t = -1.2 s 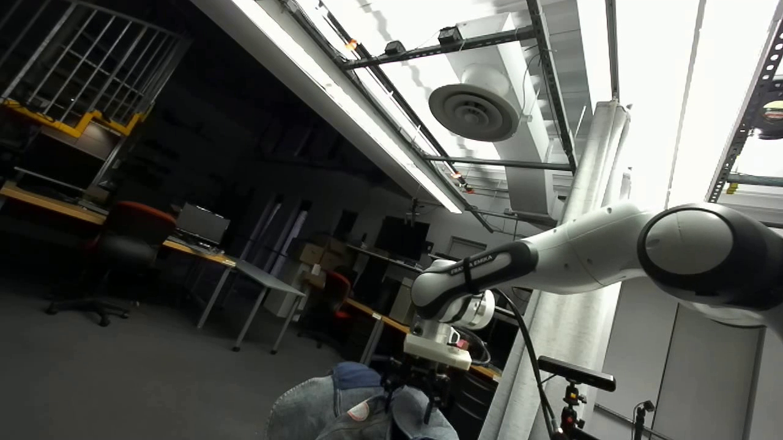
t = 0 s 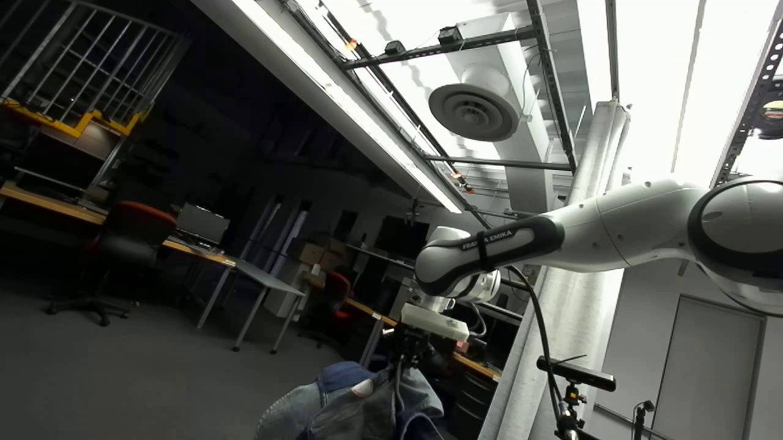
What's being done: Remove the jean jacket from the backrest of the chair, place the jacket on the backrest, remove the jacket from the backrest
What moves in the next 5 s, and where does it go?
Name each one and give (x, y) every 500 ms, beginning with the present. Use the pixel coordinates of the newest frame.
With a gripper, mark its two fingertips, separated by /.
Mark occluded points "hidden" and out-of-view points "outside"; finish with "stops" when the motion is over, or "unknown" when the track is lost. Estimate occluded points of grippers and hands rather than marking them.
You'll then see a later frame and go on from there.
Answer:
blue jean jacket: (351, 413) (343, 382) (291, 350) (274, 343) (247, 356) (281, 397) hidden hidden hidden hidden hidden
gripper: (397, 380)/(392, 378) (368, 300)/(364, 298) (337, 247)/(332, 245) (326, 238)/(321, 236) (304, 237)/(299, 234) (330, 326)/(325, 324) (356, 426)/(351, 426) outside (384, 421)/(348, 426) (388, 399)/(353, 400) (396, 383)/(362, 382)

